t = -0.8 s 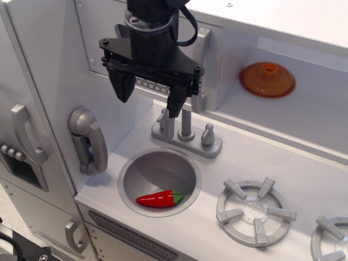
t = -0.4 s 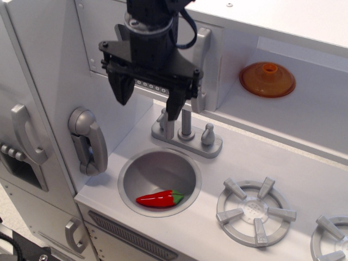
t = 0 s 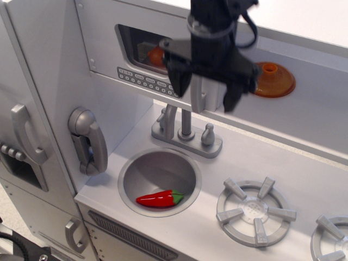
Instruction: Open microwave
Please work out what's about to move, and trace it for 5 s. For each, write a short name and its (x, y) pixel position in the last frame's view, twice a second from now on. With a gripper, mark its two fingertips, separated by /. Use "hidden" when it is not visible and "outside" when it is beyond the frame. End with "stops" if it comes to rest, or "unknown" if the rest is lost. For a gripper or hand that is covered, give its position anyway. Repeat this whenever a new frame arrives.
white microwave door: (149, 55) (149, 55) (149, 55) (148, 57) (142, 63) (137, 68) (137, 68) (137, 68) (137, 68) (131, 72) (100, 79)
black two-finger gripper: (180, 96)/(228, 111) (175, 74)/(222, 86) (176, 61)/(217, 69) (181, 64)/(207, 71) (163, 75)/(183, 82) (155, 92)/(190, 105) (175, 109)/(226, 129) (230, 106)/(282, 123) (216, 82)/(260, 98) (172, 75)/(208, 97) (127, 74)/(159, 96)

